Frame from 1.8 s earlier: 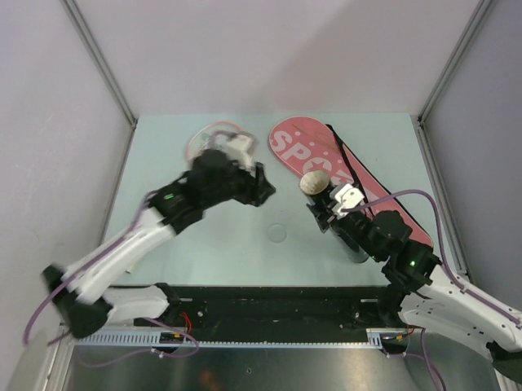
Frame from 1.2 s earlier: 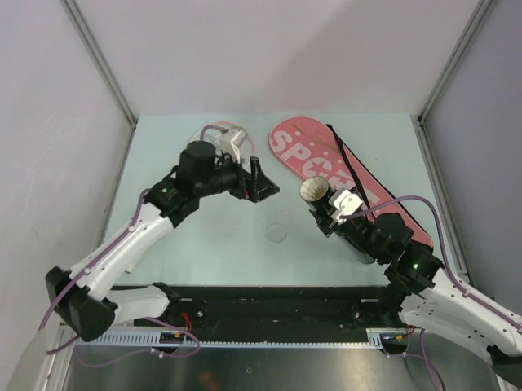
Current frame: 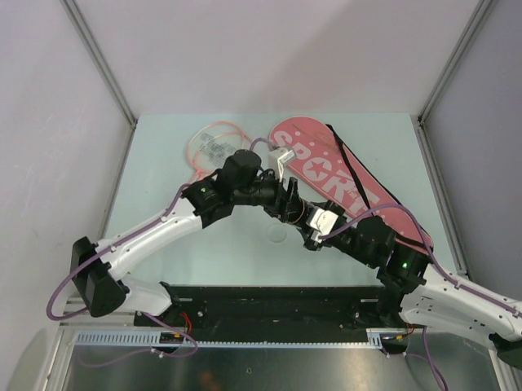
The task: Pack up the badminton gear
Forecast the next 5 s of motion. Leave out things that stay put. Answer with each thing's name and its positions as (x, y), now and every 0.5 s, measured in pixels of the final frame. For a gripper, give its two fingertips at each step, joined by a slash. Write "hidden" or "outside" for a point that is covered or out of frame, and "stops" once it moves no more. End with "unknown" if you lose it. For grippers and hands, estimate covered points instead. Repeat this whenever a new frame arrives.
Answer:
black shuttlecock tube: (339, 231) (337, 232) (339, 231) (354, 226) (356, 227) (352, 228) (337, 230) (324, 234) (325, 233) (326, 234) (328, 237)
clear round tube lid: (277, 233) (277, 233) (277, 233) (277, 233) (277, 233) (275, 230) (265, 211) (268, 210) (273, 213) (275, 215) (276, 222)
robot's left gripper: (298, 206)/(310, 215) (238, 171)/(251, 181) (262, 204)/(275, 211) (284, 232)/(292, 235) (284, 233)/(291, 236) (287, 237)/(288, 238) (266, 193)/(266, 193) (268, 206)/(268, 206) (275, 217)/(275, 217) (280, 223)/(280, 223) (277, 230)/(277, 230)
robot's right gripper: (297, 226)/(309, 204) (295, 227)/(307, 205) (300, 223)/(314, 202) (329, 203)/(351, 189) (328, 207)/(350, 193) (326, 208)/(347, 193) (300, 218)/(315, 199) (280, 230)/(290, 208) (281, 231)/(291, 208) (283, 233)/(292, 210) (285, 239)/(292, 215)

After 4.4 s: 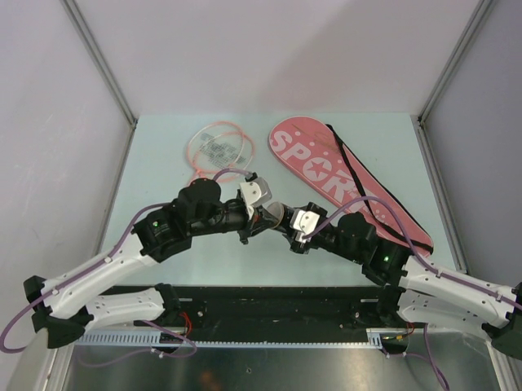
black shuttlecock tube: (325, 234) (327, 236) (328, 238) (329, 239) (329, 239) (329, 239) (328, 243) (323, 242) (314, 231) (314, 227) (314, 226)
clear round tube lid: (275, 214) (276, 221) (276, 223) (277, 226) (277, 226) (278, 226) (279, 240) (280, 252) (277, 244) (280, 236) (279, 218)
robot's left gripper: (280, 222)/(280, 222) (277, 230)/(277, 230) (279, 233)/(279, 233) (281, 236)/(281, 236) (279, 238)/(279, 238) (281, 240)/(281, 240) (284, 254)/(284, 254) (285, 266)/(285, 269) (284, 255)/(282, 266) (290, 243)/(288, 256) (299, 231)/(297, 244)
robot's right gripper: (283, 232)/(292, 210) (285, 238)/(292, 215) (284, 239)/(292, 216) (284, 241)/(291, 217) (284, 242)/(291, 218) (284, 241)/(291, 217) (287, 252)/(291, 228) (285, 260)/(287, 236) (273, 249)/(278, 224) (275, 242)/(285, 216) (275, 231)/(289, 205)

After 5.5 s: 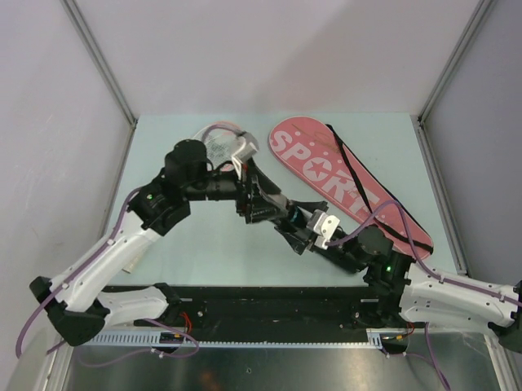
black shuttlecock tube: (316, 235) (309, 237) (313, 237) (317, 238) (320, 242) (323, 247) (325, 248) (323, 242) stops
clear round tube lid: (277, 204) (269, 203) (272, 212) (273, 221) (272, 231) (272, 240) (271, 243) (271, 234) stops
robot's left gripper: (282, 192)/(288, 211) (246, 165)/(263, 178) (255, 188)/(267, 201) (266, 196)/(274, 209) (287, 205)/(290, 209) (284, 221)/(289, 228) (279, 224)/(281, 238) (261, 206)/(265, 222) (281, 228)/(282, 232) (257, 201)/(263, 213) (277, 226)/(280, 235)
robot's right gripper: (275, 225)/(289, 202) (271, 220)/(281, 201) (279, 229)/(285, 207) (280, 234)/(285, 212) (283, 232)/(289, 211) (285, 246)/(290, 225) (280, 255)/(282, 232) (279, 247)/(281, 223) (280, 252)/(282, 230) stops

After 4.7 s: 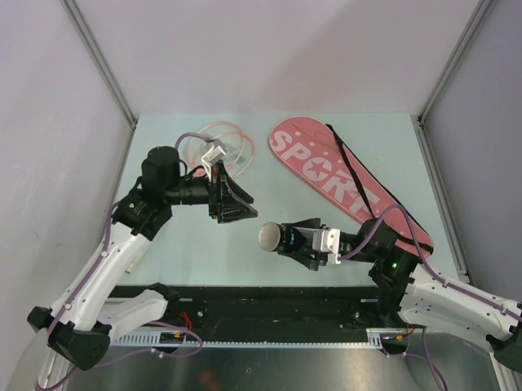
black shuttlecock tube: (324, 244) (325, 244) (326, 234) (323, 228) (319, 224) (322, 221) (323, 224) (358, 198) (393, 168) (394, 160) (393, 158)
clear round tube lid: (269, 236) (271, 235) (276, 203) (279, 187) (277, 184) (278, 182) (281, 182) (327, 148) (368, 118) (364, 118) (360, 118)
robot's left gripper: (254, 200)/(258, 212) (279, 223)/(283, 232) (221, 178)/(238, 191) (215, 197)/(237, 200) (219, 207)/(239, 209) (221, 206)/(240, 209) (222, 205)/(240, 210) (230, 209)/(246, 216) (235, 216)/(251, 222) (239, 221)/(255, 225) (242, 221)/(257, 225)
robot's right gripper: (278, 249)/(280, 226) (279, 249)/(282, 226) (281, 221)/(289, 201) (281, 197)/(293, 187) (278, 195)/(289, 185) (276, 201)/(293, 186) (292, 215)/(307, 204) (328, 178)/(344, 171) (380, 144)/(397, 138) (374, 143)/(390, 134) (363, 138)/(384, 129)

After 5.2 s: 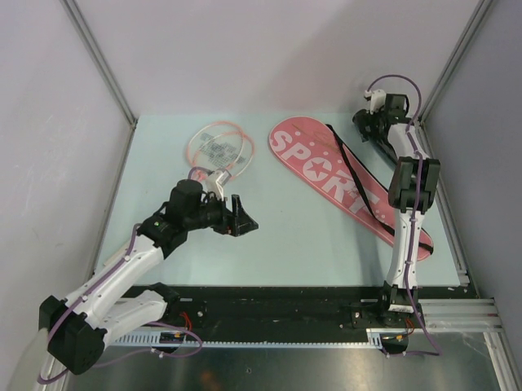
black shuttlecock tube: (393, 157) (396, 153) (400, 150) (396, 153) (380, 161) (378, 163) (377, 162) (377, 162) (378, 161) stops
clear round tube lid: (360, 117) (364, 115) (368, 114) (362, 116) (349, 123) stops
pink racket bag: (343, 179) (343, 179) (343, 179) (343, 179) (343, 179) (343, 179) (343, 179) (343, 179) (343, 179) (343, 179) (331, 184)
robot's right gripper: (363, 136)/(385, 128) (374, 122)/(398, 117) (383, 115)/(408, 115) (380, 135)/(403, 136) (362, 137)/(388, 136) (370, 154)/(394, 154) (365, 159)/(387, 157) (365, 156)/(389, 152) (357, 149)/(381, 146) (346, 170)/(362, 169) (341, 190)/(343, 189)

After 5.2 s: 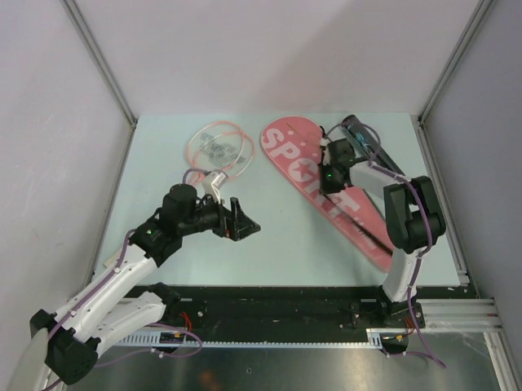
pink racket bag: (328, 185) (305, 195) (303, 195) (296, 194) (290, 193) (291, 191) (292, 189) (290, 190) (290, 188) (294, 183) (299, 179)
robot's left gripper: (242, 219)/(260, 226) (246, 210)/(267, 212) (295, 211)/(315, 216) (298, 213)/(319, 217) (300, 213)/(322, 220) (294, 214)/(294, 214) (287, 215)/(287, 215) (283, 217)/(283, 217) (262, 215)/(272, 215) (231, 193)/(250, 191) (184, 194)/(201, 186)
robot's right gripper: (321, 193)/(323, 193) (285, 189)/(301, 193) (333, 208)/(342, 214) (330, 215)/(332, 216) (307, 198)/(307, 198) (296, 197)/(296, 197) (330, 172)/(345, 180) (305, 177)/(317, 181) (302, 162)/(302, 162) (306, 158)/(306, 158) (308, 143)/(308, 143)

